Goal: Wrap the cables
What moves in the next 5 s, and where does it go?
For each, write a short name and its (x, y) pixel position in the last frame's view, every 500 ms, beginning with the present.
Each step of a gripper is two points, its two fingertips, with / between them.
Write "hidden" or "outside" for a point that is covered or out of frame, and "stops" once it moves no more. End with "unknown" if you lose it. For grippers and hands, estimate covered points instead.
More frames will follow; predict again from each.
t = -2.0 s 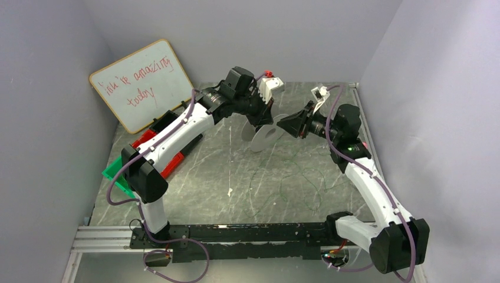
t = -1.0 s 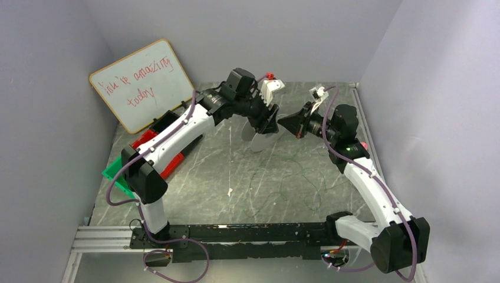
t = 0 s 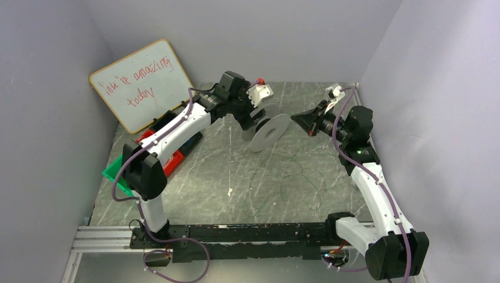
translucent grey spool: (265, 128) (267, 127) (269, 127) (270, 127) (265, 135) (260, 142) (253, 157) (251, 158) (251, 154) (252, 152) (254, 150)
robot's left gripper: (246, 105)/(256, 123) (252, 96)/(262, 108) (252, 99)/(265, 114) (270, 114)/(279, 129) (270, 127)/(270, 127) (244, 143)/(244, 143) (234, 160)/(234, 161) (234, 162)/(234, 162) (235, 156)/(235, 156) stops
robot's right gripper: (292, 116)/(292, 116) (292, 116)/(292, 116) (293, 116)/(293, 116) (311, 111)/(311, 111) (309, 113)/(309, 113) (294, 124)/(294, 124) (289, 129)/(289, 129) (282, 143)/(282, 143) (275, 153)/(275, 153) stops

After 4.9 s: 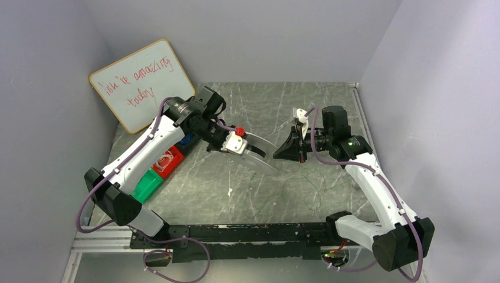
translucent grey spool: (254, 150) (255, 150) (255, 150) (255, 150) (255, 150) (254, 151) (255, 152) (255, 152) (254, 154) (253, 157) (253, 160)
robot's right gripper: (273, 156)/(273, 156) (272, 159)/(272, 159) (271, 162)/(271, 162) (271, 158)/(271, 158) (271, 159)/(271, 159) (271, 163)/(271, 163) (270, 168)/(270, 168) (272, 169)/(272, 164) (276, 160)/(277, 150) (270, 156)/(272, 145) (263, 155)/(265, 146)

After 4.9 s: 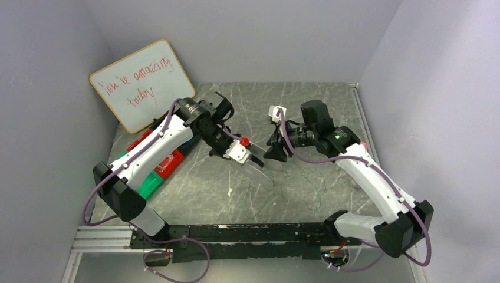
translucent grey spool: (253, 160) (254, 161) (261, 154) (273, 134) (279, 122) stops
robot's left gripper: (237, 162)/(237, 162) (239, 159)/(239, 159) (248, 134)/(240, 157) (251, 123)/(251, 144) (266, 113)/(271, 125) (272, 114)/(278, 122) (273, 117)/(278, 123) (270, 117)/(276, 123) (268, 121)/(273, 127) (267, 123)/(272, 128) (271, 118)/(273, 126)
robot's right gripper: (264, 155)/(266, 145) (262, 147)/(262, 147) (267, 141)/(267, 141) (288, 120)/(288, 120) (294, 116)/(294, 116) stops

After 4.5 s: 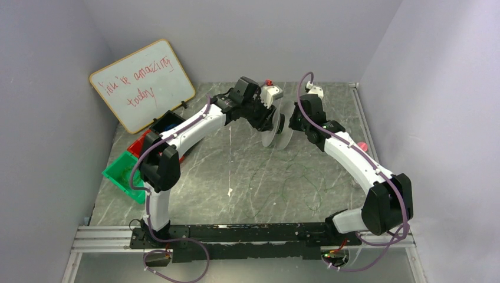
robot's left gripper: (267, 123)/(272, 128) (270, 118)/(273, 125) (283, 128)/(287, 139) (283, 124)/(288, 135) (282, 121)/(287, 132) (280, 120)/(286, 131) (279, 127)/(283, 134) (278, 128)/(281, 134) (278, 127)/(278, 128) (271, 127)/(271, 127) (270, 126)/(270, 126)

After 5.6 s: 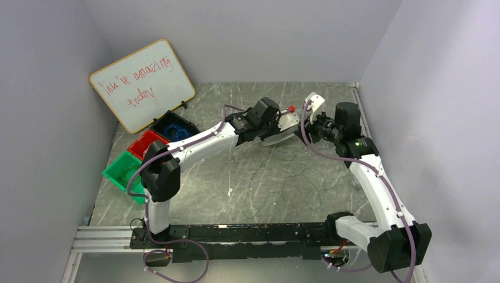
translucent grey spool: (280, 129) (280, 129) (280, 130) (280, 130) (280, 132) (281, 134) (281, 138) stops
robot's left gripper: (270, 128)/(270, 128) (269, 127)/(269, 127) (267, 129)/(267, 129) (268, 129)/(268, 130) (267, 126)/(267, 126) (265, 118)/(269, 132) (278, 121)/(281, 134) (278, 121)/(281, 133) (280, 125)/(282, 132) stops
robot's right gripper: (295, 131)/(304, 122) (299, 144)/(303, 131) (297, 148)/(298, 133) (295, 145)/(295, 131) (290, 138)/(290, 138) (291, 141)/(291, 141) stops

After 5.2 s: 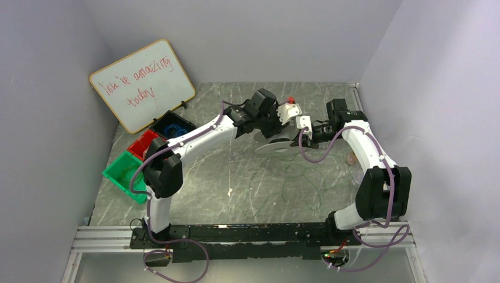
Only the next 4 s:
robot's left gripper: (277, 127)/(279, 132) (273, 129)/(275, 134) (273, 132)/(274, 133) (270, 128)/(275, 139) (262, 110)/(268, 129) (271, 133)/(270, 153) (266, 128)/(267, 147) (264, 127)/(265, 145) (267, 135)/(268, 152)
robot's right gripper: (291, 144)/(291, 144) (292, 145)/(292, 145) (292, 146)/(292, 146) (292, 148)/(292, 148) (292, 156)/(292, 156) (293, 153)/(293, 153) (293, 155)/(293, 155) (294, 160)/(294, 160) (296, 161)/(296, 161)

